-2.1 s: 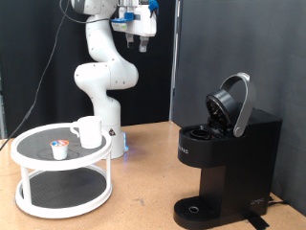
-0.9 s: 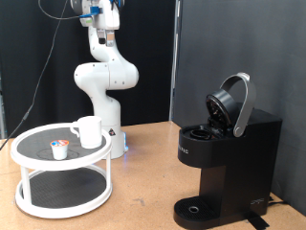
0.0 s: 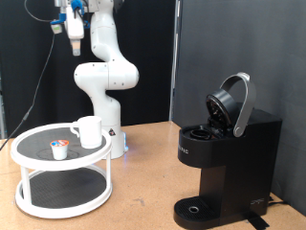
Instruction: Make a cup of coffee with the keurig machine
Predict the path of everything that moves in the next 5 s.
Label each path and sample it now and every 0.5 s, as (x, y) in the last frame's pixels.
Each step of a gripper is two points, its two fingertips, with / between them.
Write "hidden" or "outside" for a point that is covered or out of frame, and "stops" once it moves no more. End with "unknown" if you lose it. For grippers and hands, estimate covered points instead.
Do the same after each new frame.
gripper: (75, 52)/(76, 55) (63, 52)/(64, 56) (59, 55)/(61, 58) (50, 74)/(50, 79) (48, 97)/(48, 104) (50, 114)/(49, 122) (53, 127)/(53, 136) (55, 136)/(55, 145) (57, 139)/(57, 149) (58, 141)/(58, 151) (60, 144)/(60, 150)

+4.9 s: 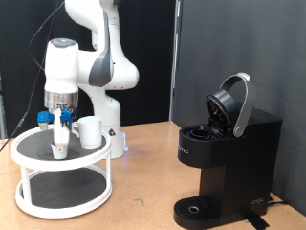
white coffee pod with orange and blue top: (60, 149) (60, 145) (59, 131) (69, 123) (90, 114) (105, 108) (129, 99) (141, 96) (165, 87) (184, 83) (187, 89)
gripper: (59, 143)/(60, 150) (61, 143)/(61, 149) (59, 127)/(59, 132) (66, 121)/(66, 124) (93, 109)/(95, 111) (100, 106)/(102, 108) (122, 95)/(128, 96) (133, 94)/(140, 95) (160, 83)/(168, 84) (178, 81)/(187, 82) (181, 87)/(190, 87)

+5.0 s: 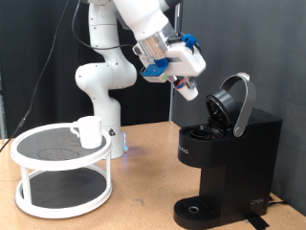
white coffee pod with orange and blue top: (187, 89) (193, 104) (196, 116) (197, 122) (199, 128) (200, 130) (199, 129) (199, 129) (200, 131) (201, 133) (200, 134)
gripper: (181, 87)/(190, 87) (187, 101)/(197, 103) (191, 113)/(201, 116) (192, 118)/(202, 121) (192, 125)/(202, 129) (192, 128)/(204, 133) (190, 122)/(209, 129) (181, 112)/(200, 117) (182, 115)/(202, 123) (190, 121)/(210, 129) (196, 123)/(215, 130)

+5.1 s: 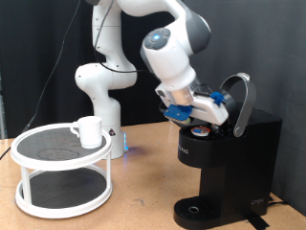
gripper: (193, 122)/(213, 128) (178, 113)/(195, 117) (178, 106)/(193, 108) (176, 79)/(189, 77) (173, 66)/(186, 63) (193, 54)/(207, 48) (206, 55)/(221, 51) (213, 43)/(230, 43) (225, 45)/(245, 46) (238, 50)/(259, 51) (254, 55)/(277, 58)

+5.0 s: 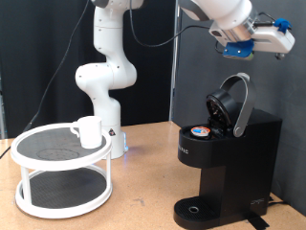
black Keurig lid with silver handle: (230, 104) (230, 104) (230, 104) (230, 104) (230, 104) (228, 105) (225, 105) (222, 106) (218, 111) (213, 117) (210, 122)
gripper: (254, 55)/(277, 58) (259, 59)/(282, 63) (260, 62)/(275, 64) (260, 65)/(262, 65) (254, 71)/(254, 71) (247, 74)/(247, 74) (240, 72)/(240, 72) (225, 72)/(225, 72) (206, 78)/(206, 78) (192, 93)/(192, 93) (183, 108)/(183, 108)

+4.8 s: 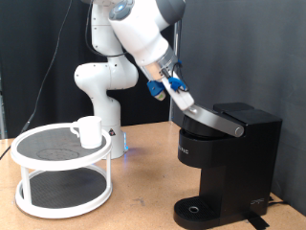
gripper: (186, 102)/(186, 102) (181, 111)/(181, 111) (178, 120)/(178, 120) (176, 125)/(176, 125) (176, 117)/(176, 117) (176, 106)/(176, 106) (170, 106)/(170, 106) (165, 106)/(165, 106) (157, 106)/(157, 106) (147, 100)/(147, 100) (142, 98)/(142, 98)

